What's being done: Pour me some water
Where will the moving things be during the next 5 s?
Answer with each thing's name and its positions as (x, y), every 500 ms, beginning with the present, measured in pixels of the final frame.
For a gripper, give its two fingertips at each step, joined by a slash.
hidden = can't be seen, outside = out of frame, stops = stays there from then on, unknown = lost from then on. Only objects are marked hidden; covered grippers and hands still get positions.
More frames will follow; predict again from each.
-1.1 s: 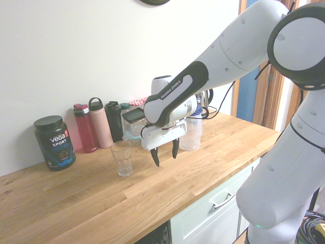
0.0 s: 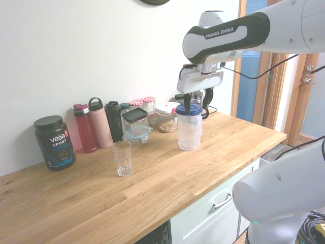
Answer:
clear plastic pitcher with blue lid: (189, 127) (189, 127) (189, 127) (189, 127) (188, 127) (190, 127) (189, 111) (178, 115) (166, 121) (156, 126) (151, 126)
robot gripper: (188, 113)/(204, 109) (188, 120)/(204, 115) (189, 126)/(204, 121) (190, 129)/(201, 124) (192, 130)/(198, 126) (197, 127)/(200, 124) (199, 110)/(202, 108) (188, 110)/(191, 108) (176, 113)/(178, 111) (164, 115)/(166, 113) (158, 115)/(159, 113)

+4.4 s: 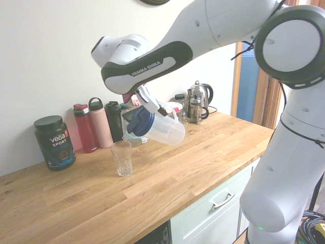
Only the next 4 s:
clear plastic pitcher with blue lid: (156, 126) (152, 126) (148, 126) (145, 124) (169, 99) (180, 97) (184, 105) (194, 121) (192, 124)
robot gripper: (166, 115)/(167, 113) (159, 115)/(161, 113) (153, 115)/(154, 112) (150, 113)/(152, 110) (179, 90)/(180, 87) (191, 92)/(193, 89) (194, 104)/(197, 102) (204, 120)/(207, 118) (202, 123)/(205, 122)

